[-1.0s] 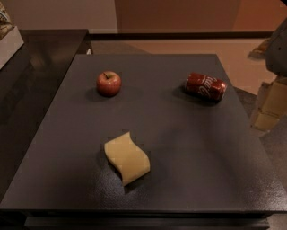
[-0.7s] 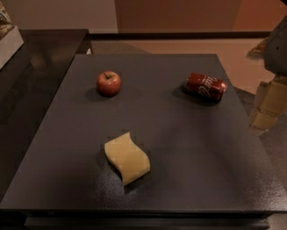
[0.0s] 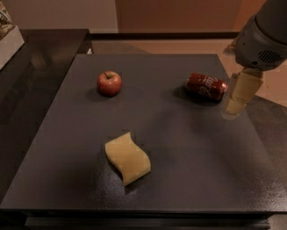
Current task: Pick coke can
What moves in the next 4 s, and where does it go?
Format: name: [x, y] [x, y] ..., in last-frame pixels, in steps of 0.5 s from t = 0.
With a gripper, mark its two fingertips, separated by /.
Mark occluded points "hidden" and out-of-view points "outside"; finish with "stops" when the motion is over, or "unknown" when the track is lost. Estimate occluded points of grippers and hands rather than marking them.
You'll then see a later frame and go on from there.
red coke can: [206, 87] [206, 87] [206, 87] [206, 87] [206, 87] [207, 85] [207, 80] [204, 65] [202, 49]
robot gripper: [229, 117]/[226, 102] [216, 108]/[215, 91] [203, 99]/[204, 81] [200, 102]/[203, 81] [201, 103]/[205, 82] [203, 98]/[206, 84] [203, 92]/[205, 80] [200, 78]/[203, 67] [199, 64]/[201, 52]

